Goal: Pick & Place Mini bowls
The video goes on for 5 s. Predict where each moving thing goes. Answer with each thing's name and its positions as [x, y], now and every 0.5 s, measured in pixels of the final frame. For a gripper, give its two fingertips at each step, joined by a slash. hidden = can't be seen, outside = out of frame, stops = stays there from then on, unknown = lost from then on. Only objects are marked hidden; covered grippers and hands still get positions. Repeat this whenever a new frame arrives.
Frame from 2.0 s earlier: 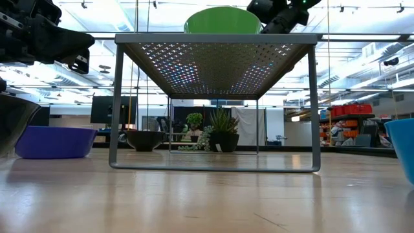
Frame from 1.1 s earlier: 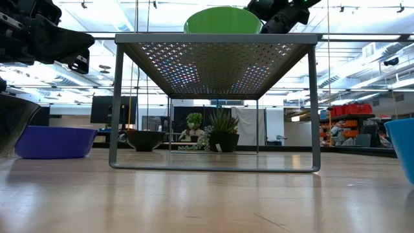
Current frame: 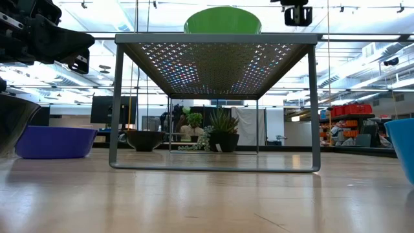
robot's right gripper: outside/[273, 1] outside outside/[374, 13] outside outside outside outside outside outside outside outside

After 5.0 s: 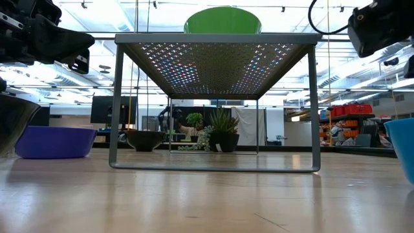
blue bowl: [410, 150] [410, 114] [410, 78] [408, 39] hidden hidden hidden hidden [229, 3] [226, 8] [223, 13]
robot's right gripper: outside outside outside outside outside outside outside outside [249, 11]/[249, 11] [247, 18]/[247, 18] [242, 21]/[242, 21]

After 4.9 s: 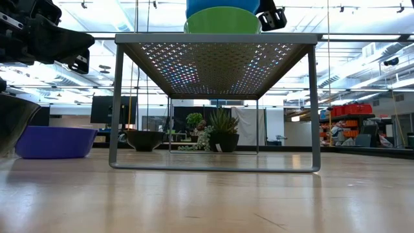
blue bowl: [223, 12] [223, 18] [223, 24] [222, 26] stops
robot's right gripper: [242, 21]/[242, 21] [242, 19]/[244, 22] [244, 14]/[246, 19] [238, 6]/[243, 17] outside outside outside [235, 19]/[235, 19] [230, 8]/[230, 8] [229, 5]/[229, 5] [225, 10]/[225, 10]

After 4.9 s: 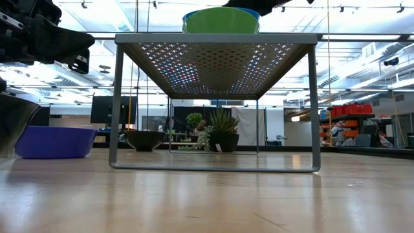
robot's right gripper: [226, 6]/[226, 6] [221, 20]/[221, 20] [222, 24]/[222, 24] [223, 27]/[223, 27] [221, 30]/[221, 30] [227, 4]/[227, 4] [244, 7]/[244, 7] [269, 30]/[269, 30] [285, 31]/[285, 31] [300, 35]/[300, 35] [320, 37]/[320, 37]

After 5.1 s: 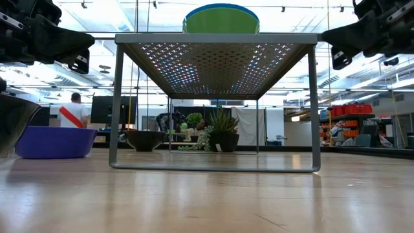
robot's left gripper: [92, 39]/[90, 38] [92, 39]/[90, 38] [92, 39]/[90, 38] [92, 39]/[90, 38] [92, 39]/[90, 38] [92, 39]/[90, 38] [92, 39]/[90, 38] [92, 39]/[90, 38] [92, 24]/[89, 21] outside outside
robot's right gripper: [323, 35]/[323, 35] [327, 44]/[327, 44] [329, 54]/[329, 54] stops

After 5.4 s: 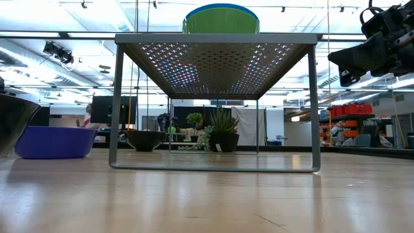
robot's left gripper: outside outside outside outside outside outside [145, 5]/[145, 5] [140, 23]/[140, 23] [144, 42]/[144, 42] [146, 53]/[146, 53] [146, 58]/[146, 58]

